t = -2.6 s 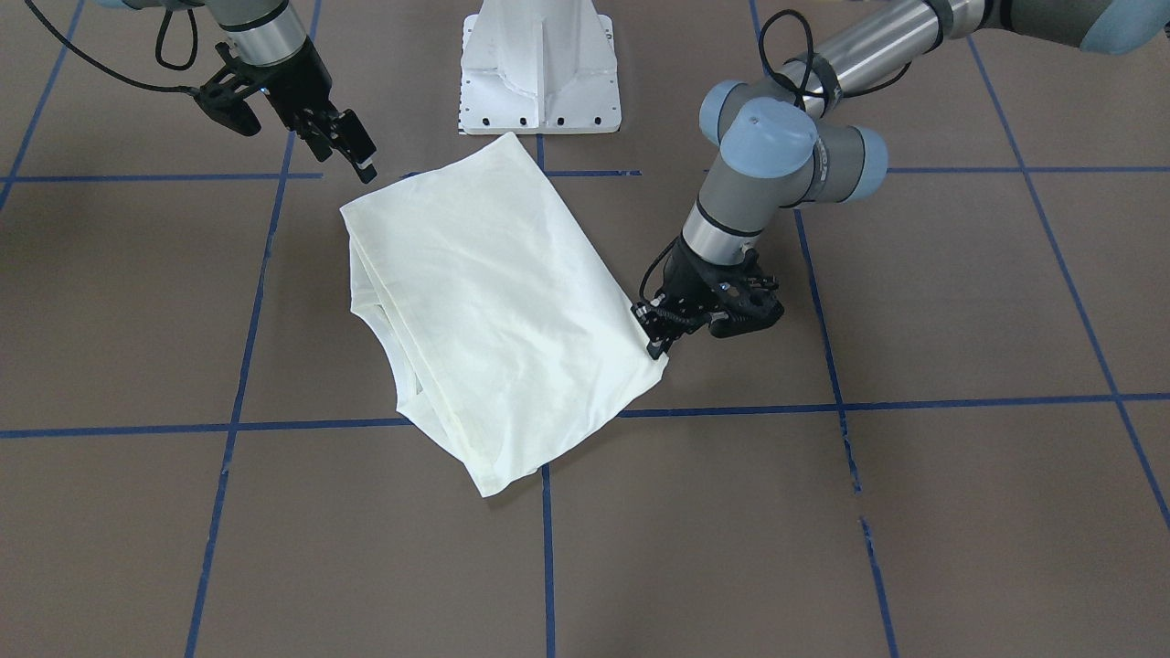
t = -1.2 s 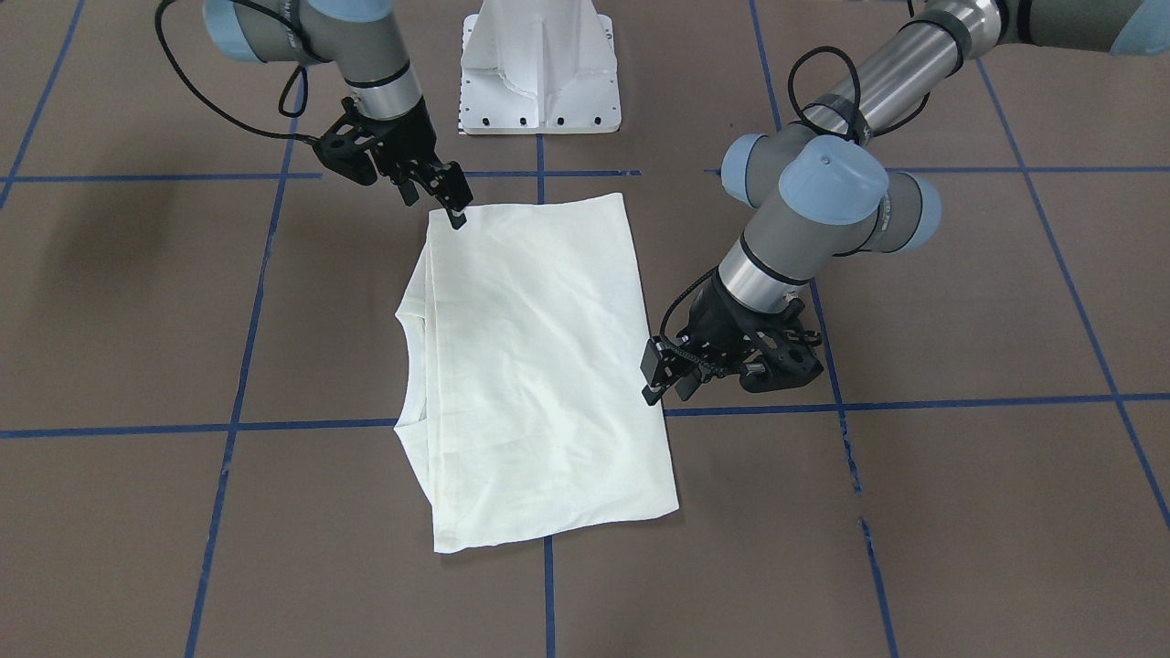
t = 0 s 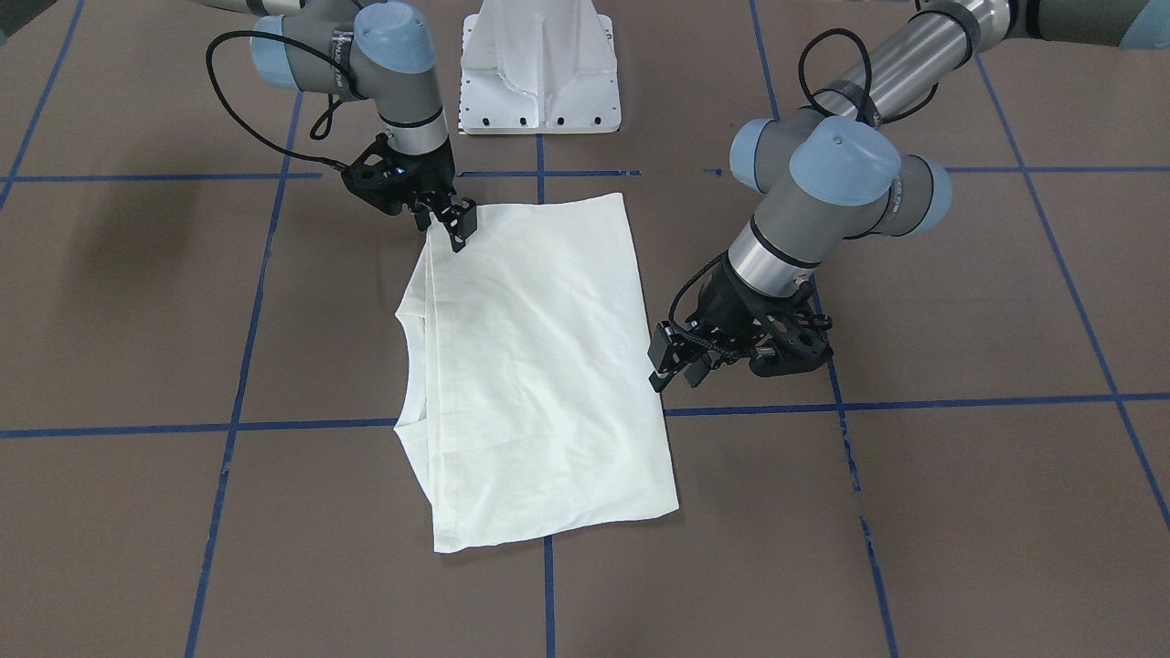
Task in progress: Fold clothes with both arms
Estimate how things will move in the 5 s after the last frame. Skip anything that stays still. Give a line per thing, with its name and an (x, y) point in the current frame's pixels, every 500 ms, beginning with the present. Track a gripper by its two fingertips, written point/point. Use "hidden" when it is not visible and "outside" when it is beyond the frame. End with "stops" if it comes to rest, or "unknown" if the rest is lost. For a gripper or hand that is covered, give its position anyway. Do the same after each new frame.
white T-shirt: (534, 375) (534, 375) (534, 375) (532, 370) (531, 365) (529, 359) (528, 358) (528, 358) (531, 340) (535, 312) (539, 308)
robot's left gripper: (688, 384)/(655, 388) (688, 384)/(655, 388) (689, 385)/(656, 389) (660, 341)/(629, 347) (631, 251)/(603, 258) (629, 217)/(604, 226) (627, 196)/(602, 207) (618, 197)/(608, 202) (606, 172)/(605, 173) (586, 101)/(584, 102) (606, 149)/(605, 149)
robot's right gripper: (461, 251)/(425, 229) (449, 249)/(432, 238) (444, 242)/(441, 241) (446, 224)/(443, 222) (444, 214)/(441, 213) (443, 214)/(441, 213) (443, 214)/(441, 213) (444, 214)/(442, 212) (448, 207)/(445, 206) (454, 164)/(451, 163) (442, 201)/(440, 200)

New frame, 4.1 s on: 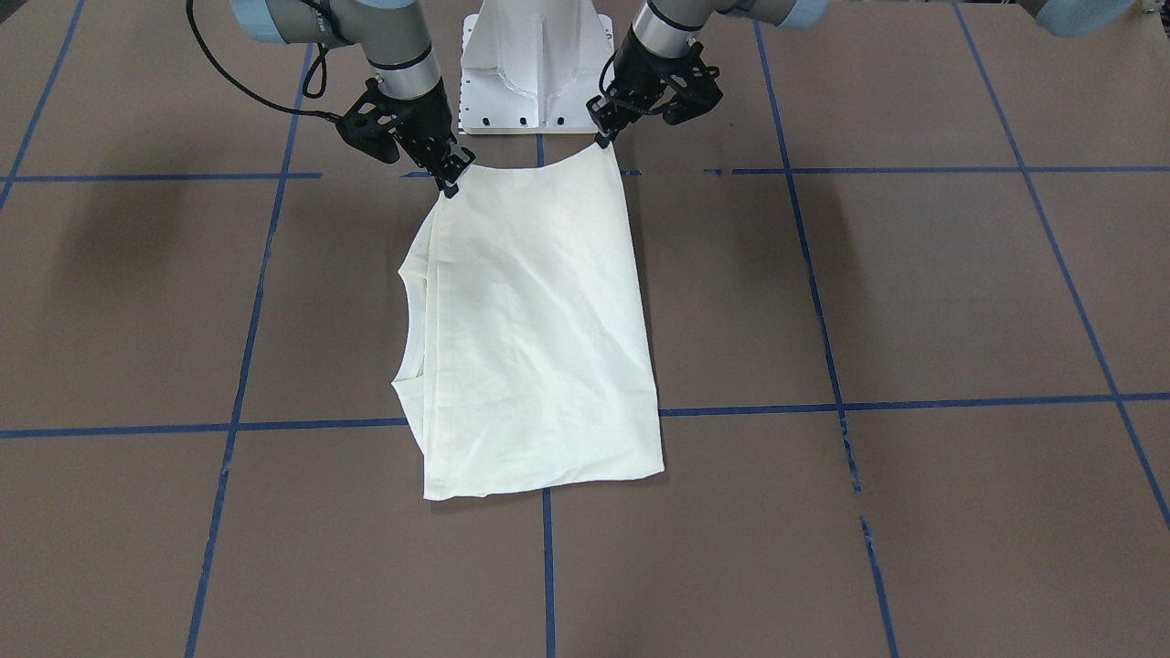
white T-shirt: (532, 331) (536, 306) (540, 317) (542, 341) (543, 356) (544, 361) (544, 364) (546, 368) (551, 375) (555, 381) (558, 386)
robot's left gripper: (601, 150)/(600, 150) (586, 102)/(585, 103) (617, 166)/(616, 166) (637, 236)/(636, 236) (642, 273)/(641, 274) (639, 272)/(637, 272) (640, 272)/(639, 273) (670, 321)/(669, 322) (698, 401)/(694, 401) (710, 424)/(690, 428) (698, 381)/(678, 382)
robot's right gripper: (452, 198)/(449, 196) (450, 163)/(447, 162) (443, 224)/(441, 222) (445, 307)/(442, 305) (451, 345)/(448, 343) (454, 344)/(451, 342) (452, 347)/(449, 345) (478, 397)/(475, 395) (496, 452)/(478, 439) (502, 483)/(450, 449) (526, 459)/(475, 430)

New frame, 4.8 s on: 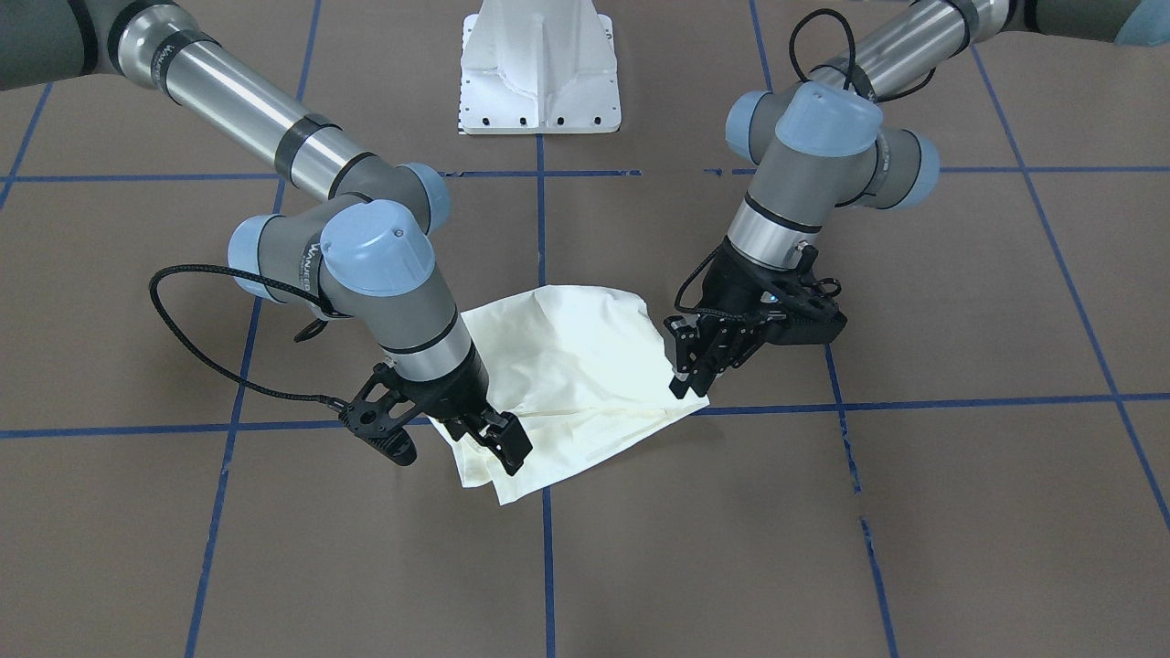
robot's left gripper: (696, 394)/(676, 396) (704, 360)/(684, 361) (705, 356)/(685, 356) (697, 355)/(680, 356) (676, 327)/(659, 327) (649, 306)/(634, 303) (674, 312)/(651, 301) (662, 307)/(621, 277) (643, 300)/(608, 267) (636, 307)/(605, 279) (640, 317)/(614, 295)
robot's right gripper: (515, 470)/(464, 439) (544, 438)/(493, 412) (532, 432)/(501, 416) (506, 437)/(503, 435) (493, 440)/(491, 439) stops

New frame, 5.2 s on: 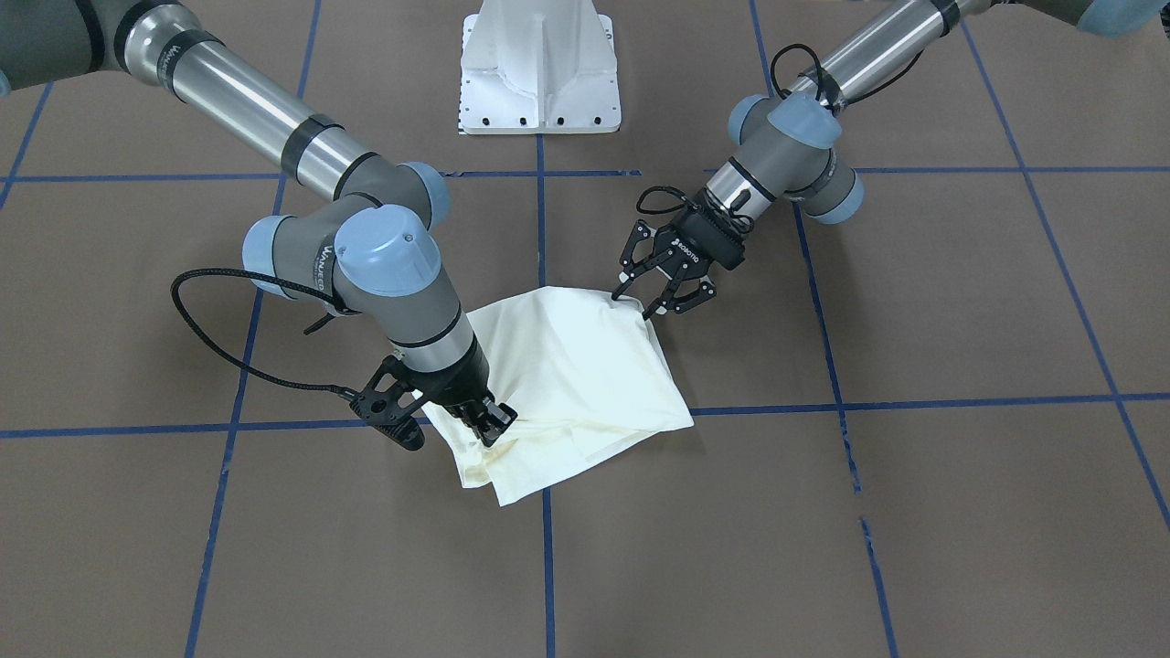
robot's left gripper: (637, 323)/(612, 300) (617, 302)/(614, 299) (615, 287)/(614, 286) (604, 267)/(603, 266) (618, 267)/(609, 259) (637, 256)/(616, 239) (599, 270)/(598, 269) (605, 287)/(605, 287) (615, 292)/(615, 292) (630, 293)/(630, 293) (693, 287)/(693, 287)
robot's right gripper: (492, 443)/(489, 441) (489, 444)/(487, 442) (483, 446)/(480, 445) (481, 447)/(478, 445) (482, 445)/(480, 443) (493, 443)/(481, 436) (493, 445)/(476, 435) (475, 452)/(462, 444) (473, 452)/(460, 443) (449, 448)/(436, 439) (350, 447)/(333, 436)

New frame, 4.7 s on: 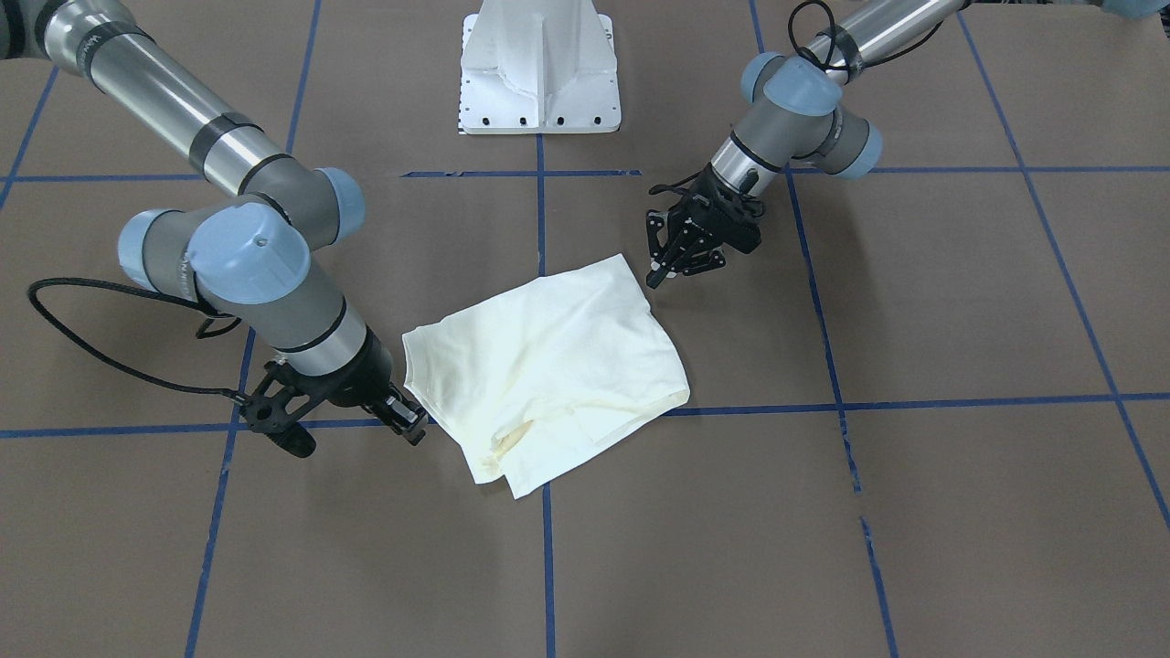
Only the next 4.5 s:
robot's left gripper: (647, 288)/(647, 288) (743, 301)/(742, 301) (964, 340)/(964, 340) outside outside outside outside outside stops
robot's right gripper: (421, 442)/(408, 433) (297, 456)/(278, 445) (101, 462)/(70, 456) outside outside stops

